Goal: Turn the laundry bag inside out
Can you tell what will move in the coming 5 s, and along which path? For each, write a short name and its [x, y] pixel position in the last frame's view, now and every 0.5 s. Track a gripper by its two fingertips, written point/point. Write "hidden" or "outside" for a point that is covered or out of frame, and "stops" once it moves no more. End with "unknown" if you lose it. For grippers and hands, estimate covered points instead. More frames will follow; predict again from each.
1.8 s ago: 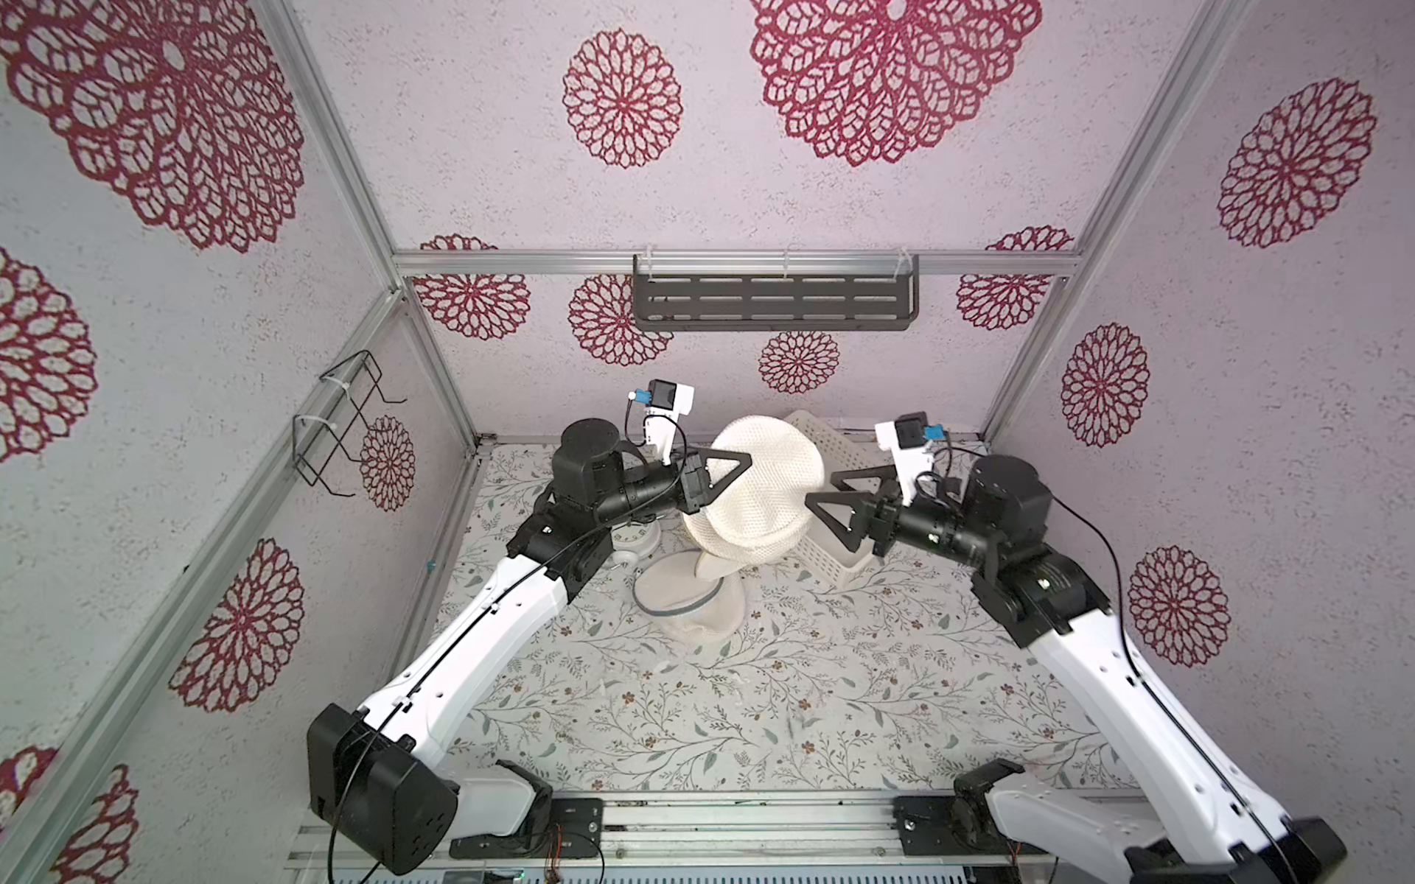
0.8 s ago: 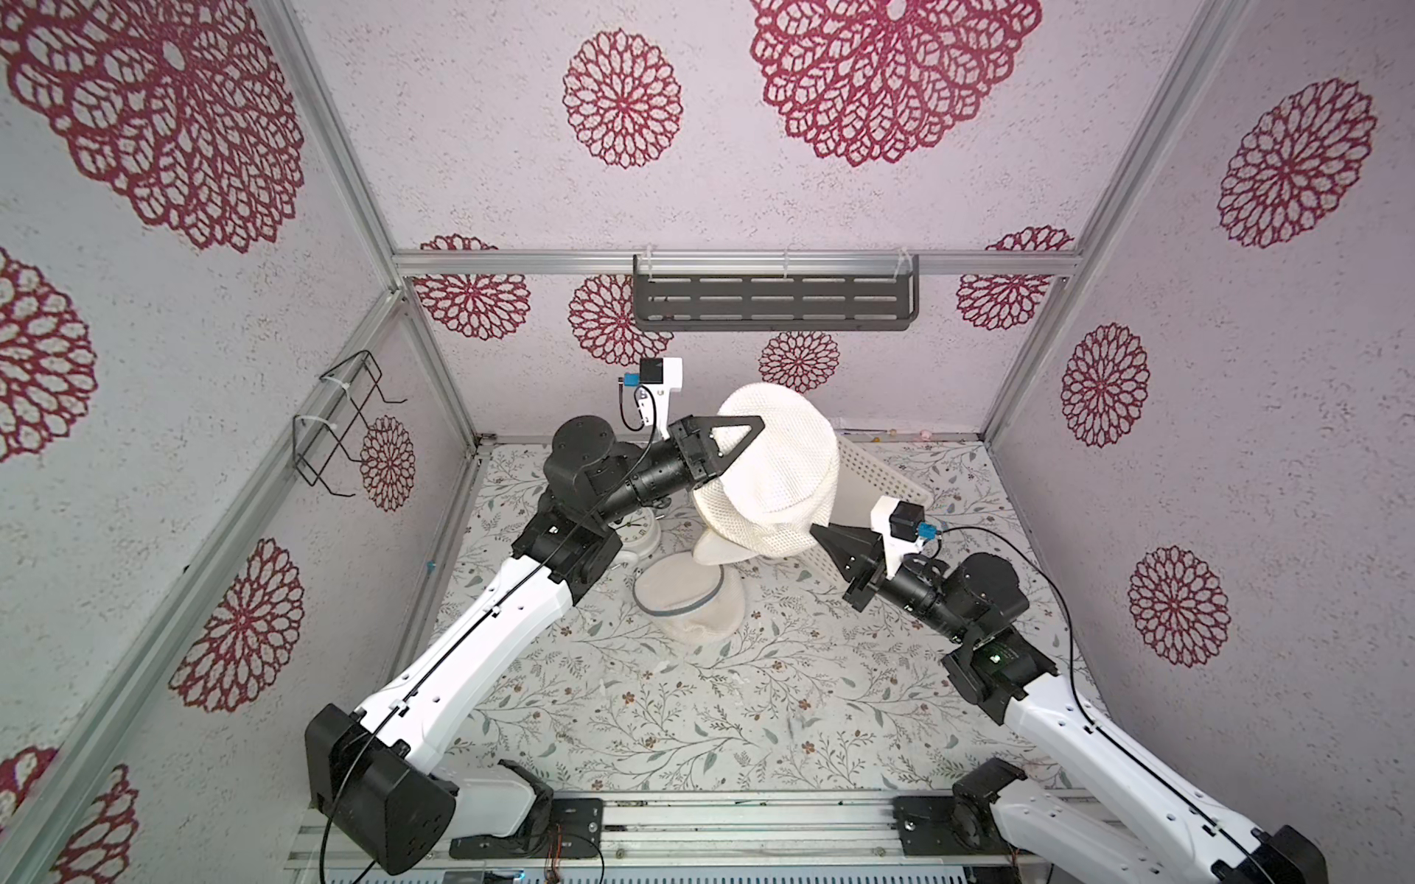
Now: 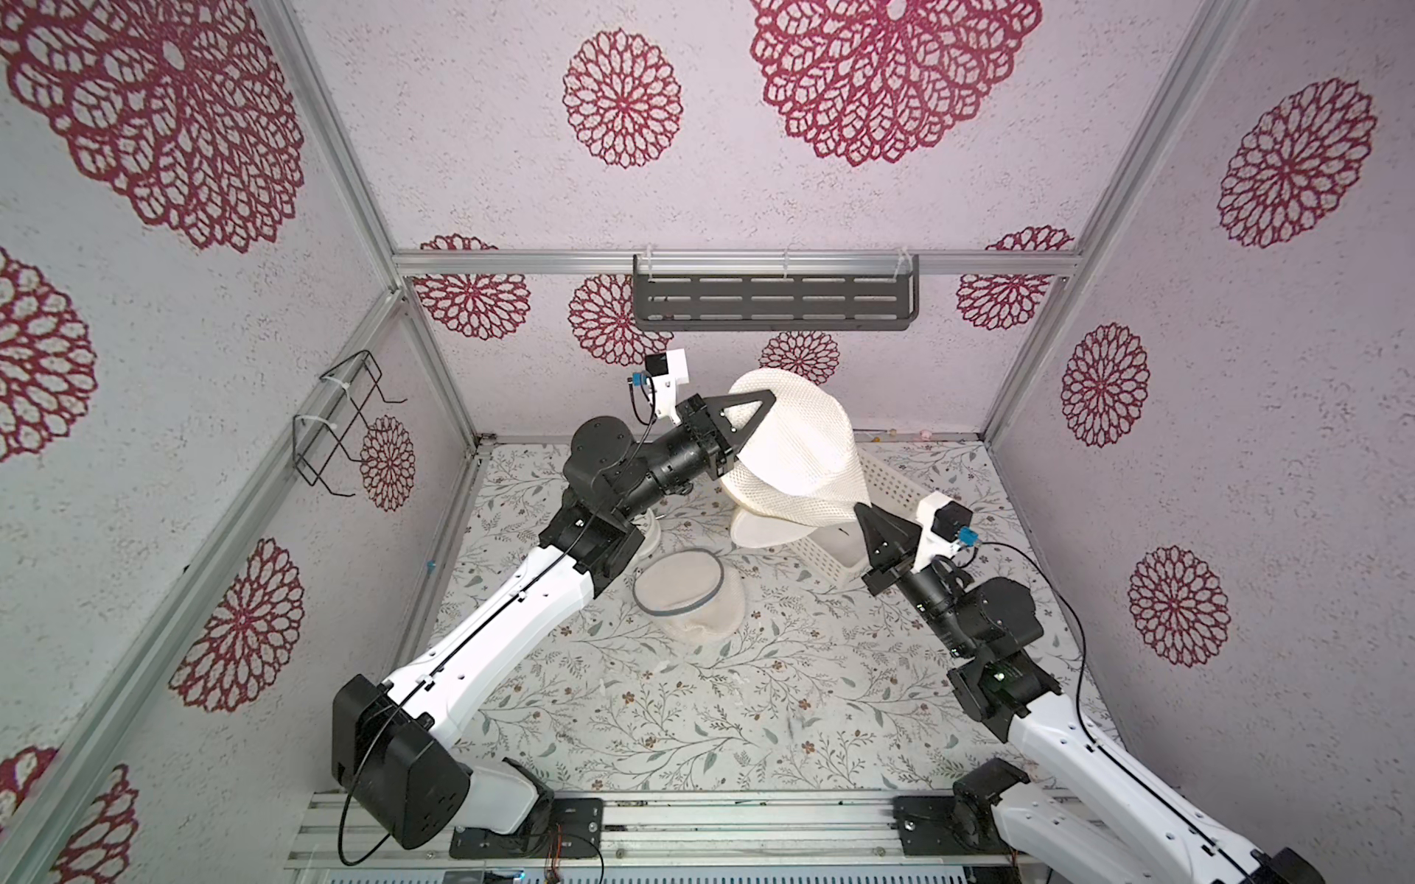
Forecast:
cream mesh laundry bag: [792, 457] [777, 417] [776, 440] [773, 473] [774, 500] [788, 501] [803, 483] [787, 483] [782, 494] [763, 478] [774, 485]
robot's left gripper: [766, 393]/[766, 392] [751, 362]/[751, 361] [753, 393]/[754, 393] [763, 453]/[763, 454] [769, 474]/[769, 474] [734, 448]/[753, 458] [756, 455]/[791, 505] [767, 446]/[785, 476] [765, 453]/[766, 455] [739, 428]/[741, 430] [748, 429]/[749, 431]
robot's right gripper: [855, 506]/[856, 505] [804, 513]/[838, 490] [844, 497]/[880, 478] [848, 494]/[875, 481] [829, 488]/[839, 484] [833, 478]/[834, 479] [831, 449]/[832, 450] [806, 441]/[806, 443] [824, 431]/[844, 450] [839, 508]/[866, 502] [808, 516]/[814, 509]

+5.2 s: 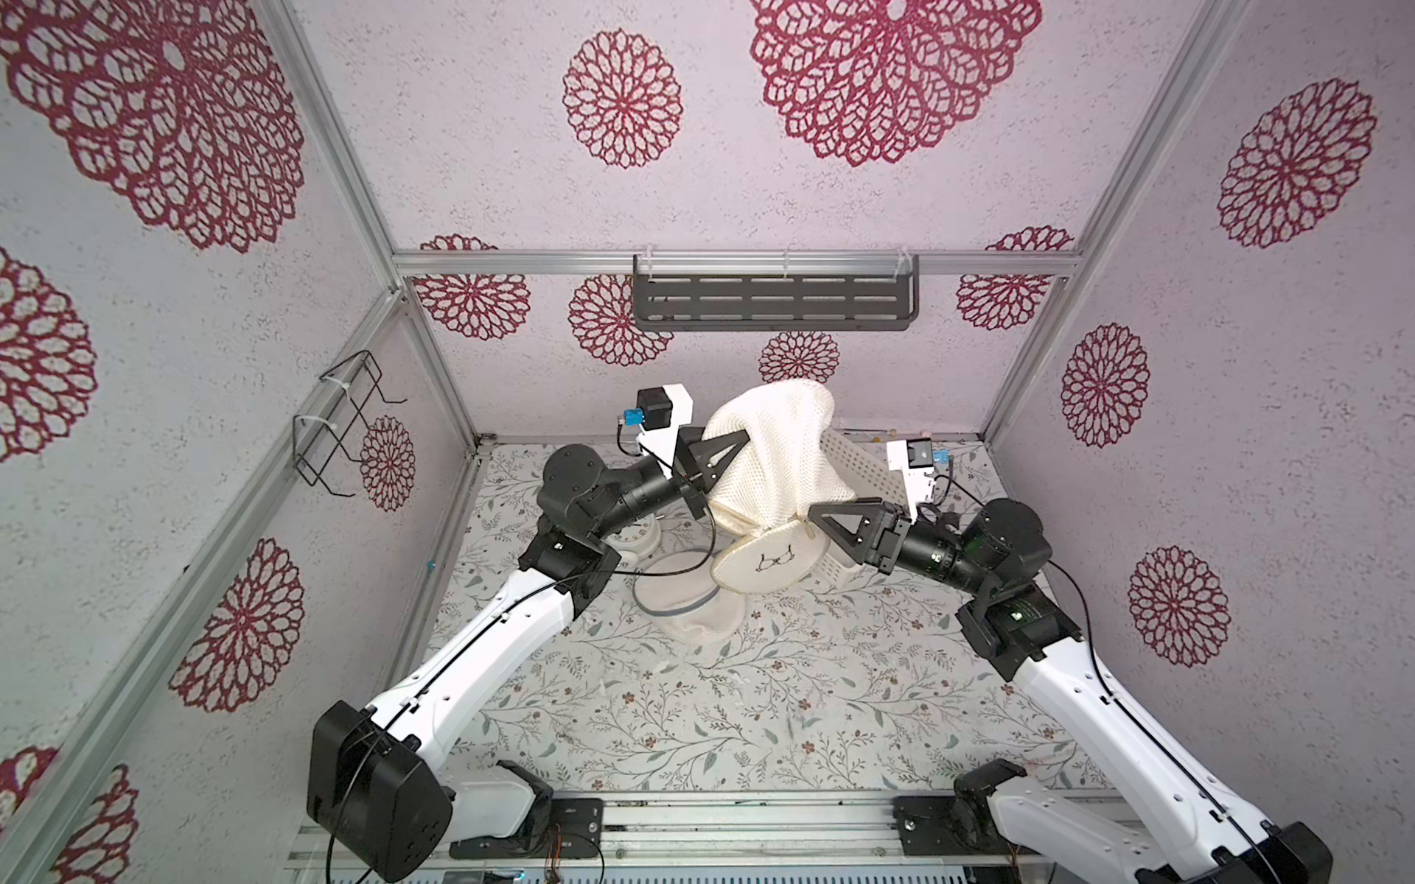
cream mesh laundry bag: [776, 482] [781, 503] [789, 524] [798, 545] [792, 544] [781, 531] [773, 530] [770, 530] [769, 532] [772, 535] [776, 557]
robot's left gripper: [748, 429]/[749, 431] [705, 442]/[735, 465] [674, 456]/[718, 487] [757, 481]/[779, 522] [772, 511]/[775, 518] [761, 501]/[764, 503] [754, 499]/[756, 501] [755, 501]/[757, 503] [758, 504]/[761, 506] [757, 507]/[759, 509] [748, 524]/[750, 526]
robot's right gripper: [810, 510]/[813, 505] [814, 496]/[814, 497] [828, 476]/[828, 476] [799, 490]/[799, 490] [791, 488]/[791, 488] [823, 483]/[850, 485] [759, 545]/[789, 522] [761, 515]/[786, 499] [772, 502]/[787, 494] [780, 500]/[782, 499] [828, 520]/[830, 520]

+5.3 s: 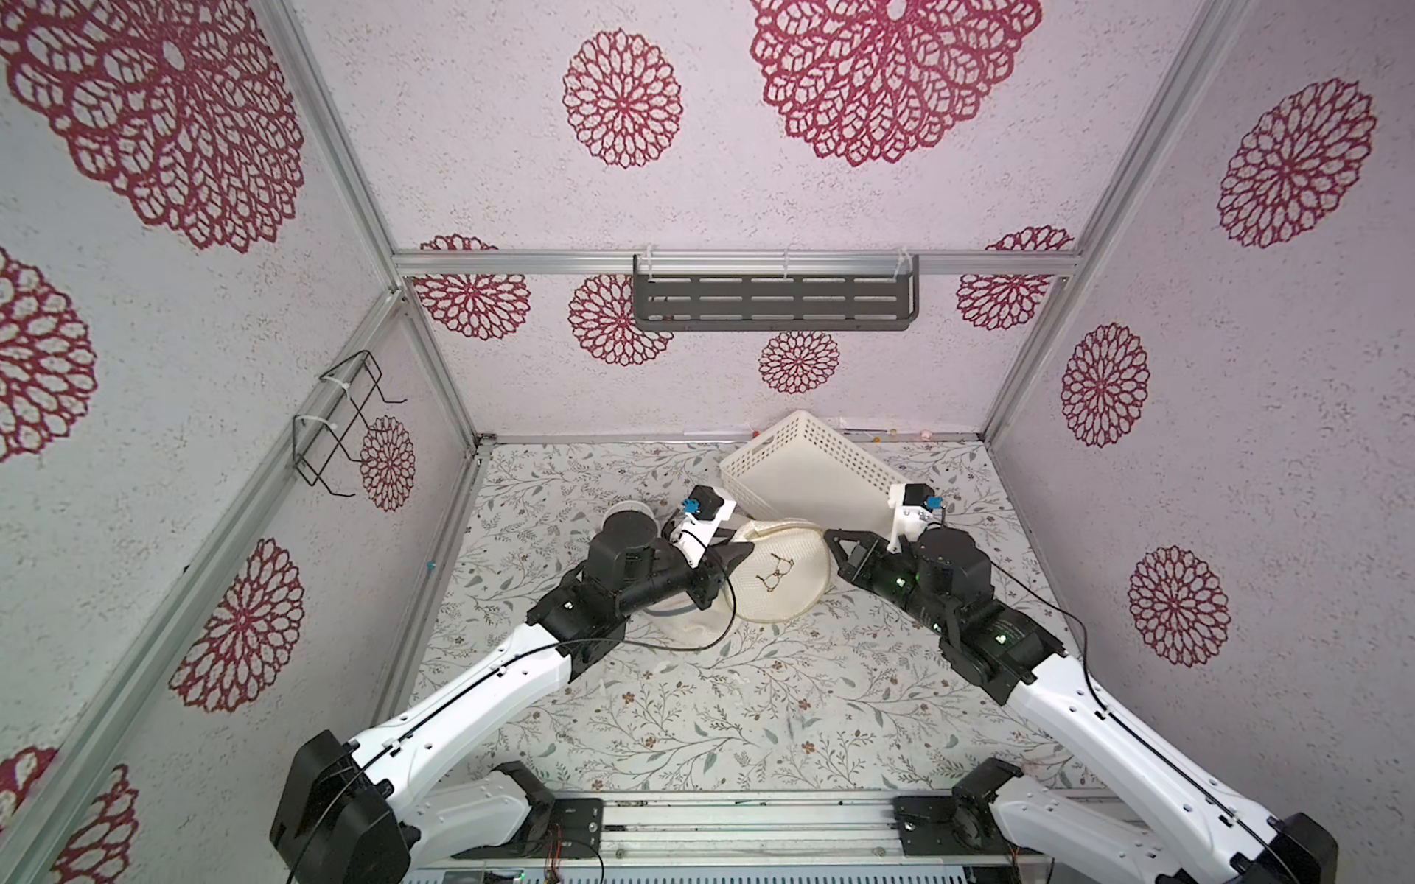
cream mesh laundry bag: [778, 570] [809, 562] [796, 569] [779, 568] [772, 564] [814, 550] [839, 546] [808, 565] [787, 572] [787, 569] [805, 575]
robot's left gripper: [740, 536]/[751, 548] [723, 531]/[754, 567] [756, 539]/[772, 558] [761, 535]/[776, 553] [771, 539]/[773, 541] [753, 531]/[773, 550] [757, 526]/[782, 557] [768, 545]/[780, 562] [764, 550]/[773, 565] [763, 547]/[765, 549] [740, 538]/[766, 570]
robot's right gripper: [829, 534]/[830, 535] [821, 517]/[822, 517] [788, 530]/[789, 530] [780, 528]/[781, 528] [822, 522]/[823, 522] [841, 523]/[843, 523] [820, 523]/[821, 523] [779, 547]/[780, 546] [784, 539]/[785, 538] [846, 540]/[847, 541] [841, 519]/[842, 519]

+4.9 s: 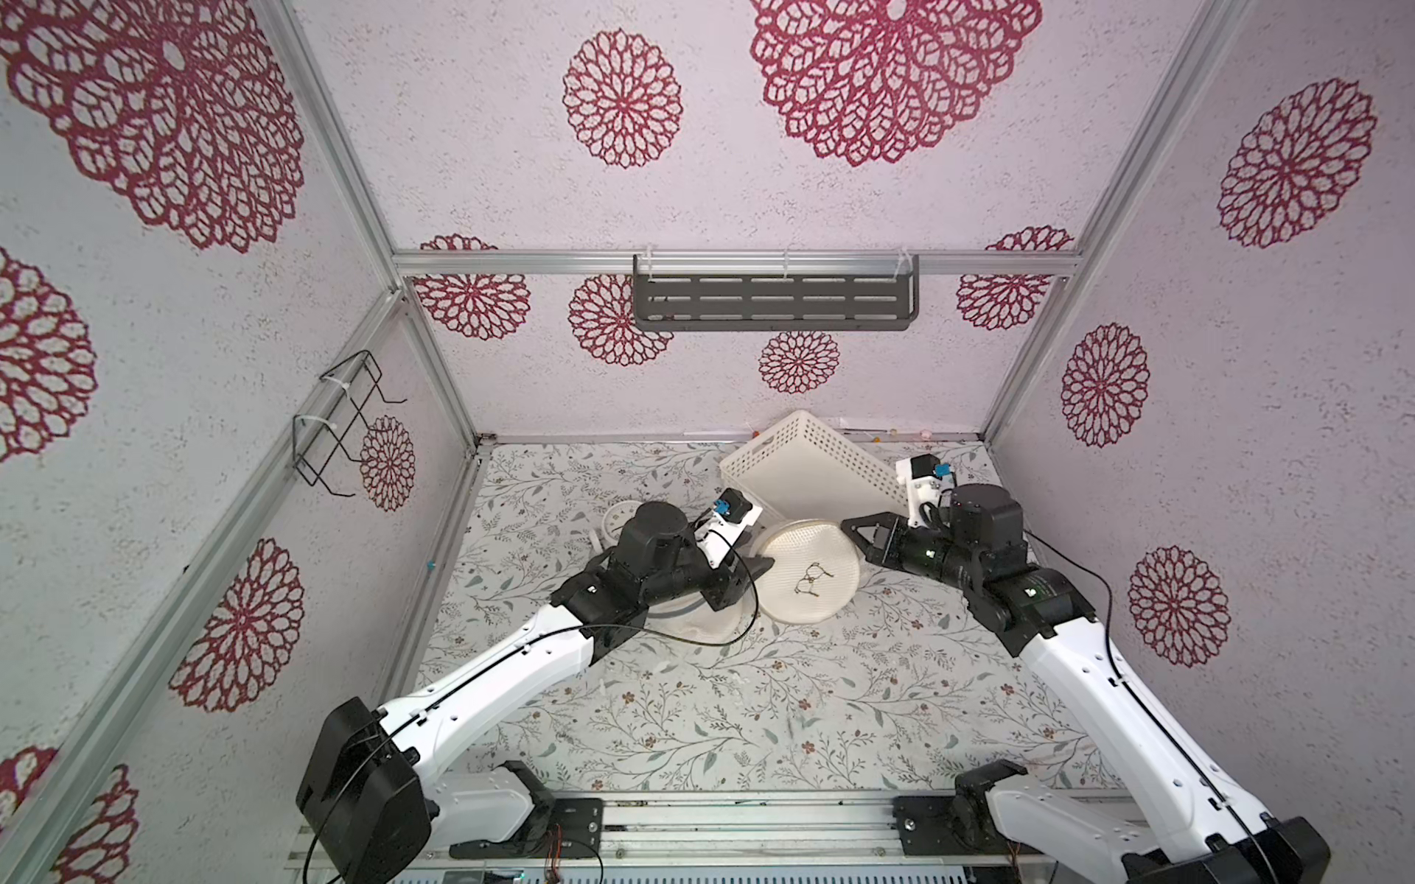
cream mesh laundry bag: [805, 570] [807, 588] [802, 585] [797, 583] [794, 581] [809, 590] [830, 605] [800, 603] [794, 610] stops
robot's left gripper: [750, 539]/[771, 564] [756, 539]/[780, 575] [765, 565]/[774, 579] [768, 567]/[769, 569] [767, 567]/[769, 569] [774, 565]/[775, 567] [803, 580]/[805, 581] [778, 572]/[779, 572] [757, 581]/[781, 582] [682, 508]/[736, 518] [479, 561]/[541, 544]
robot's right gripper: [845, 525]/[847, 526] [805, 540]/[806, 540] [779, 551]/[780, 551] [826, 538]/[828, 538] [842, 554]/[843, 554] [852, 554]/[854, 554] [877, 550]/[912, 559] [840, 570]/[865, 570] [784, 624]/[809, 624] [803, 586]/[842, 586] [917, 605]/[964, 618]

